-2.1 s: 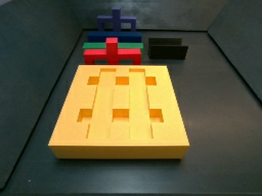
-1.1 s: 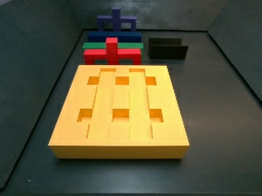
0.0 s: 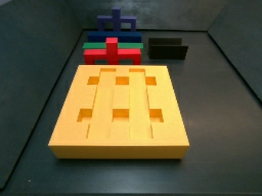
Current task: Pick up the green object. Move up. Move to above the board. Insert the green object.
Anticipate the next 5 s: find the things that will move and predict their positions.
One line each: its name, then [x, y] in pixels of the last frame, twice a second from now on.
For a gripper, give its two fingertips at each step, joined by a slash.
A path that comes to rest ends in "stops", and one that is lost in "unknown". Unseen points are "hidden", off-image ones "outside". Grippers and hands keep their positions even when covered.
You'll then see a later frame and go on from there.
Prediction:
robot gripper: outside [114, 6]/[141, 6] [116, 16]/[138, 12] [117, 18]/[139, 14] [115, 18]/[141, 17] [113, 22]/[140, 24] [115, 25]/[137, 30] [118, 24]/[135, 33] [120, 25]/[129, 36] [117, 30]/[121, 42] [112, 35]/[111, 48]

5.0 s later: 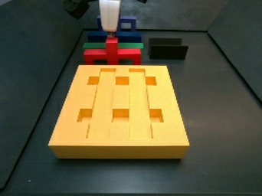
robot gripper: [112, 35]/[111, 48] [108, 41]/[106, 54] [107, 41]/[105, 54] [104, 38]/[100, 52] [102, 39]/[97, 52] [104, 42]/[99, 55] [104, 45]/[100, 57] [104, 50]/[102, 56] [103, 49]/[102, 55] [103, 49]/[102, 55] [103, 46]/[101, 52]

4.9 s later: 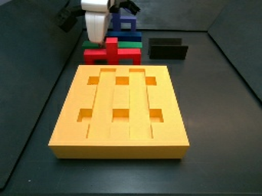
green rectangular bar: [113, 48] [112, 37] hidden hidden hidden hidden hidden hidden hidden [108, 7] [105, 53]
robot gripper: [103, 49]/[102, 54] [102, 36]/[101, 42] outside outside outside outside outside outside outside [93, 23]/[125, 23] [90, 61]/[119, 62]

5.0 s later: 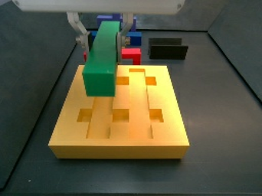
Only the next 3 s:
green rectangular bar: [105, 53] [108, 74] [103, 90] [99, 96] [99, 99] [102, 101] [102, 101]
robot gripper: [90, 61]/[119, 62] [94, 80]/[121, 81] [89, 96]/[115, 97] [86, 102]/[111, 103] [86, 106]/[110, 106] [90, 107]/[114, 108] [90, 108]/[113, 108]

